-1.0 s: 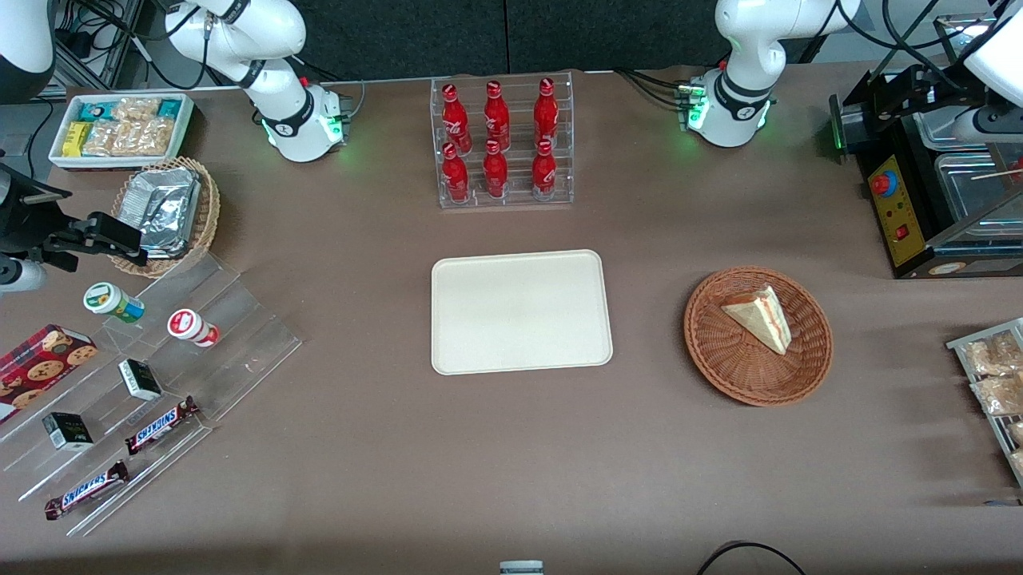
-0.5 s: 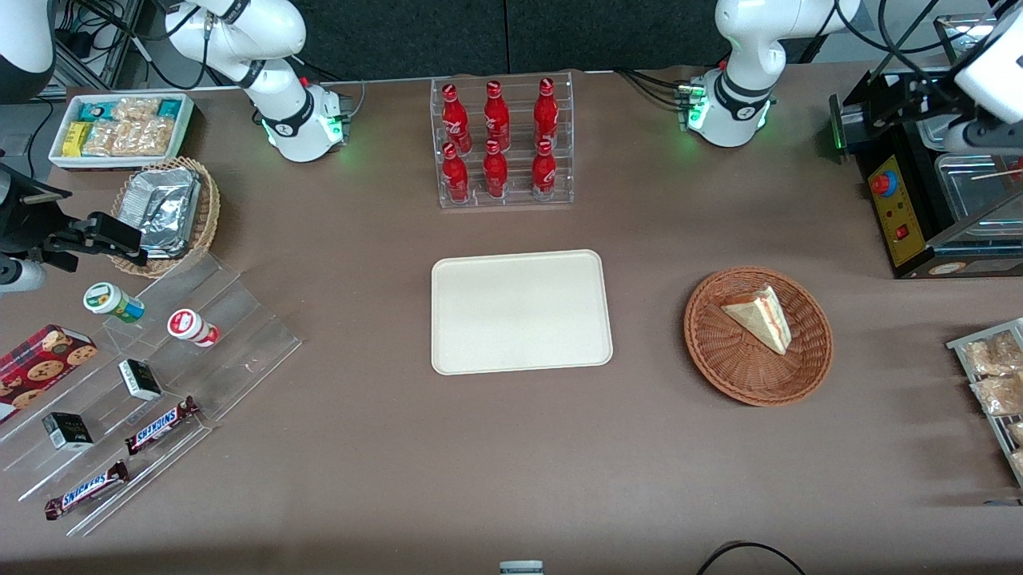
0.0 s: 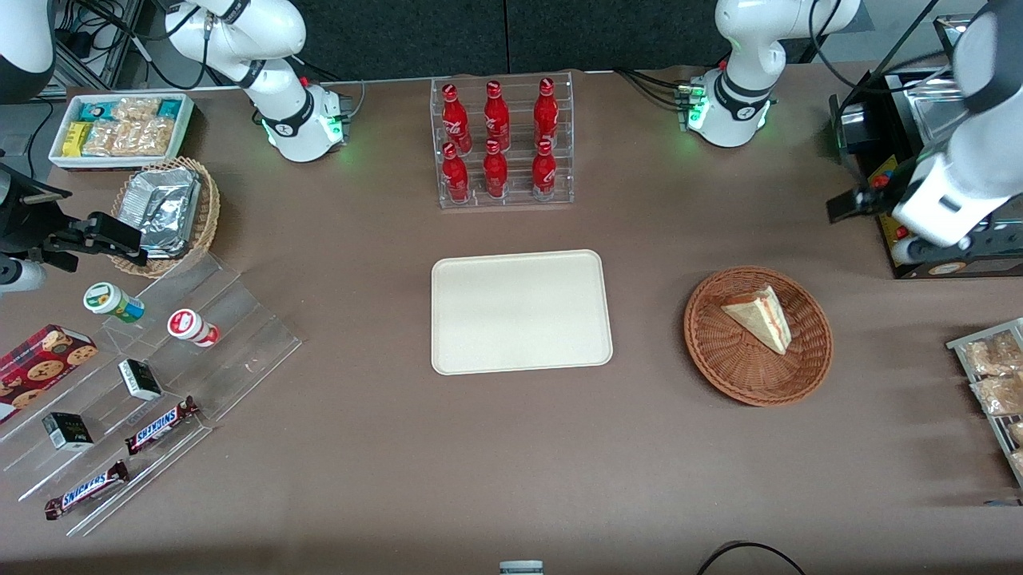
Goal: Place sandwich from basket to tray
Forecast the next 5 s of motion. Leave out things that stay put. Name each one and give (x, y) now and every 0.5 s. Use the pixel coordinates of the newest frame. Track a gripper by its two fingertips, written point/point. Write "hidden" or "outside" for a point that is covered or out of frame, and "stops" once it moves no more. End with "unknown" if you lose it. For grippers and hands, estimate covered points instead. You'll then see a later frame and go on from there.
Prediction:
triangular sandwich: (761, 318) (761, 318) (761, 318) (761, 318) (761, 318) (761, 318) (761, 318) (742, 321) (709, 325) (619, 319) (560, 312)
gripper: (833, 218)/(893, 209) (801, 271)/(847, 249) (787, 310)/(825, 282) (772, 327)/(803, 296) (764, 328)/(792, 297) (746, 321)/(774, 291) (747, 314)/(761, 298) (747, 308)/(756, 300) (694, 299)/(701, 295) (603, 291)/(610, 288) (552, 290)/(559, 289)

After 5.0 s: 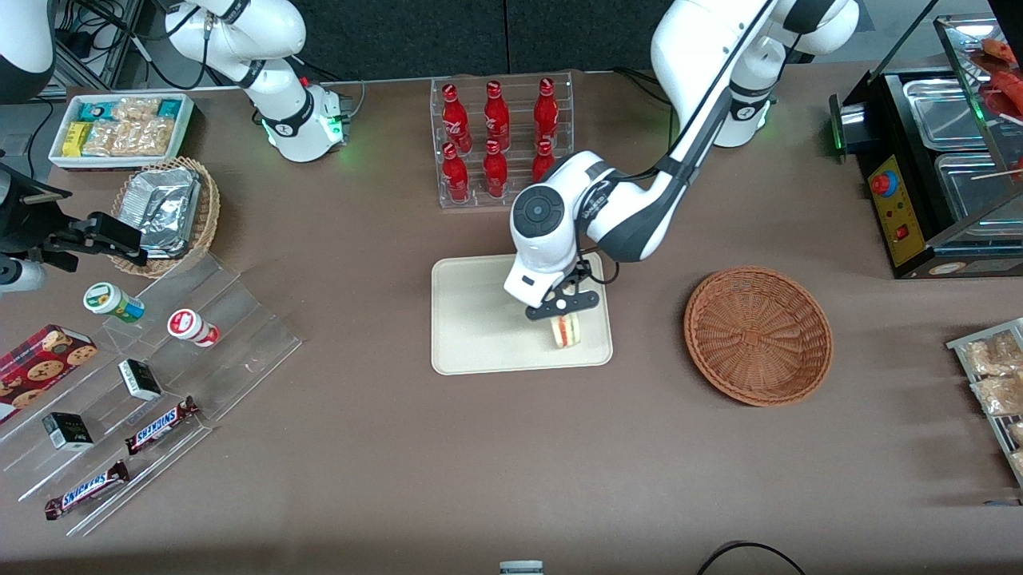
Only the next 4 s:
triangular sandwich: (563, 313) (533, 297) (524, 292) stops
gripper: (555, 291)/(562, 289) (528, 275)/(535, 273) (518, 270)/(524, 269) (518, 269)/(525, 268) (504, 273)/(537, 267) (528, 269)/(573, 253) (640, 248)/(692, 228) (759, 207)/(822, 201) (841, 189)/(907, 192)

